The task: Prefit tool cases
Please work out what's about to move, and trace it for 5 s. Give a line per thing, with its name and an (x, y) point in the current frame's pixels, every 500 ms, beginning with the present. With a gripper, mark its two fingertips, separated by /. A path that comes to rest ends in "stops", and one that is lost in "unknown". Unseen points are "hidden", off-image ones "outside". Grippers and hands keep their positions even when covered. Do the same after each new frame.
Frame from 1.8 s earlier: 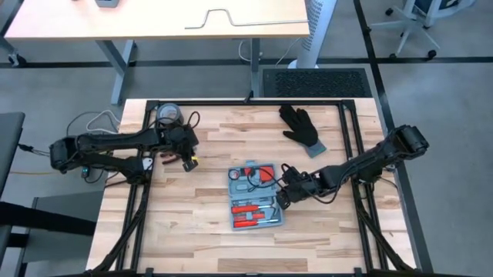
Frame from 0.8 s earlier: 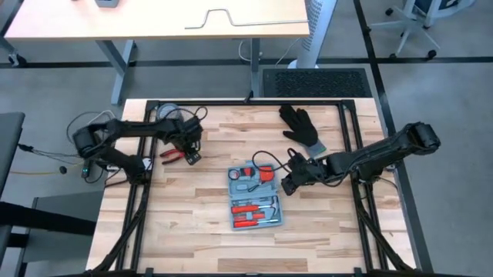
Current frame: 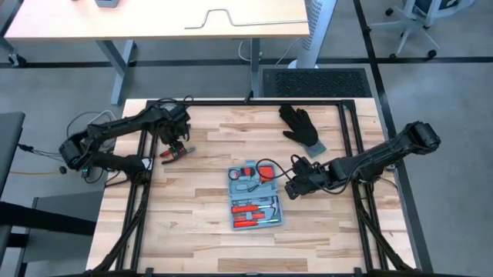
red-handled pliers: (176, 155) (176, 155) (177, 155) (186, 158) (203, 163) (229, 177) (247, 186) (246, 187) (246, 186) (246, 186) (242, 185)
left gripper: (180, 156)/(176, 148) (180, 157)/(176, 148) (180, 157)/(176, 151) (188, 159)/(183, 155) (204, 165)/(199, 161) (229, 180)/(226, 174) (246, 190)/(244, 183) (245, 191)/(244, 183) (246, 190)/(244, 182) (241, 188)/(241, 183) (240, 186)/(240, 182)
right gripper: (287, 189)/(286, 185) (290, 191)/(289, 187) (291, 192)/(290, 189) (297, 194)/(296, 190) (306, 195)/(305, 191) (308, 193)/(307, 189) (308, 191)/(307, 187) (305, 189)/(304, 185) (291, 186)/(291, 182) (269, 191)/(268, 187) (253, 189)/(252, 186)

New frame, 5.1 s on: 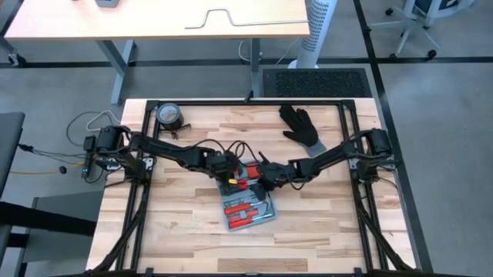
left gripper: (240, 185)/(240, 182) (240, 186)/(241, 183) (241, 187)/(242, 184) (239, 186)/(239, 183) (238, 184)/(239, 181) (239, 181)/(239, 178) (223, 183)/(223, 180) (222, 188)/(222, 185) (231, 184)/(231, 181) (230, 180)/(230, 177) (228, 176)/(228, 173)
right gripper: (250, 189)/(250, 185) (251, 190)/(250, 187) (251, 191)/(250, 188) (251, 190)/(249, 187) (250, 187)/(249, 184) (246, 186)/(245, 183) (241, 180)/(239, 177) (227, 187)/(226, 184) (232, 192)/(230, 189) stops

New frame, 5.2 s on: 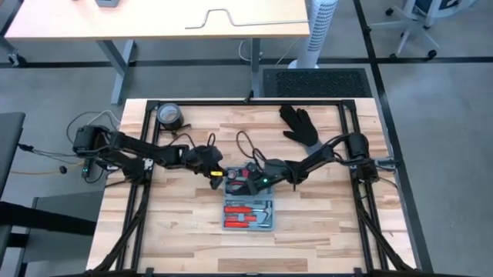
blue tool case: (249, 198) (241, 198) (241, 198) (241, 198) (241, 198) (239, 199) (237, 201) (235, 200) (237, 195) (241, 193) (242, 193)
red-handled pliers: (243, 186) (235, 187) (235, 187) (235, 187) (235, 187) (232, 189) (229, 192) (226, 193) (226, 192) (230, 190) (231, 191)
left gripper: (227, 175)/(227, 172) (224, 176)/(225, 173) (223, 177)/(224, 174) (222, 178)/(223, 175) (221, 174)/(223, 171) (217, 174)/(219, 171) (213, 174)/(216, 172) stops
right gripper: (232, 195)/(230, 192) (220, 195)/(218, 192) (248, 195)/(247, 191) (272, 202)/(272, 198) (261, 187)/(260, 183) (259, 202)/(258, 198) (256, 218)/(255, 213) (255, 222)/(254, 218) (259, 212)/(258, 207) (265, 208)/(263, 204) (262, 205)/(260, 200)

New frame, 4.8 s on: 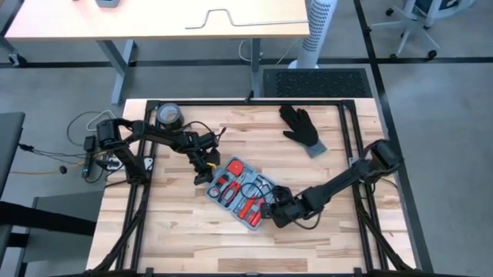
blue tool case: (242, 193) (242, 193) (243, 193) (249, 195) (257, 198) (264, 200) (267, 200) (269, 199) (273, 199) stops
red-handled pliers: (231, 191) (231, 190) (232, 190) (238, 192) (246, 195) (253, 198) (255, 196) (257, 195) (262, 194) stops
left gripper: (210, 176)/(213, 174) (210, 176)/(212, 173) (210, 175)/(211, 172) (215, 181)/(216, 178) (223, 189)/(223, 186) (229, 193)/(229, 190) stops
right gripper: (264, 210)/(263, 205) (258, 196)/(256, 192) (252, 183)/(250, 179) (246, 181)/(245, 177) (241, 182)/(240, 178) (248, 192)/(246, 189) (249, 190)/(246, 187) (250, 187)/(247, 184) (253, 181)/(251, 178) (255, 183)/(253, 180) (258, 184)/(256, 181)

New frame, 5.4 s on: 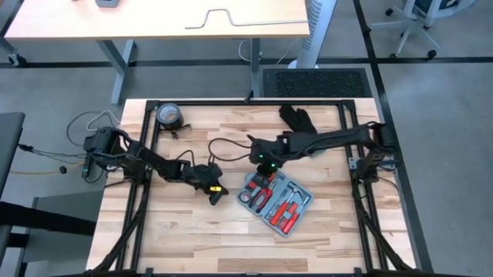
blue tool case: (274, 201) (274, 201) (274, 201) (276, 201) (277, 201) (277, 201) (277, 201) (269, 198) (260, 193) stops
red-handled pliers: (263, 197) (263, 197) (263, 197) (264, 197) (265, 197) (265, 197) (265, 197) (259, 196) (250, 192) stops
left gripper: (228, 194)/(228, 191) (234, 184)/(234, 181) (230, 186)/(230, 183) (230, 186)/(231, 183) (231, 184)/(232, 181) (230, 175)/(232, 172) (230, 173)/(231, 170) (237, 174)/(239, 171) (230, 175)/(232, 171) (226, 174)/(228, 172) (224, 175)/(227, 173)
right gripper: (262, 182)/(260, 178) (268, 197)/(266, 194) (262, 195)/(260, 192) (267, 190)/(264, 186) (274, 190)/(272, 186) (291, 210)/(290, 206) (305, 219)/(303, 214) (295, 208)/(293, 204) (286, 200)/(284, 196) (279, 197)/(278, 193) (276, 196)/(275, 192)

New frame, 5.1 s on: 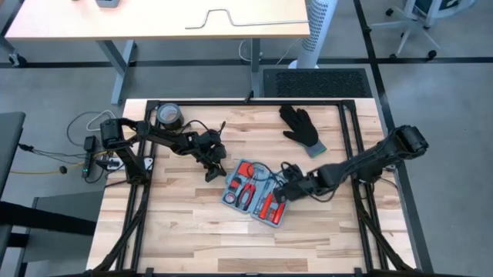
blue tool case: (257, 193) (255, 194) (253, 194) (252, 197) (248, 203) stops
red-handled pliers: (247, 192) (245, 193) (243, 194) (242, 197) (238, 203) stops
left gripper: (224, 175)/(226, 173) (224, 175)/(226, 173) (223, 175)/(225, 173) (220, 181)/(223, 178) (215, 189)/(218, 186) (218, 189)/(220, 186) (215, 189)/(218, 185) (212, 189)/(215, 185) (212, 192)/(214, 189) (213, 193)/(215, 190) (217, 191)/(218, 188)
right gripper: (276, 196)/(274, 192) (280, 203)/(278, 199) (284, 210)/(283, 206) (277, 216)/(275, 212) (273, 220)/(273, 217) stops

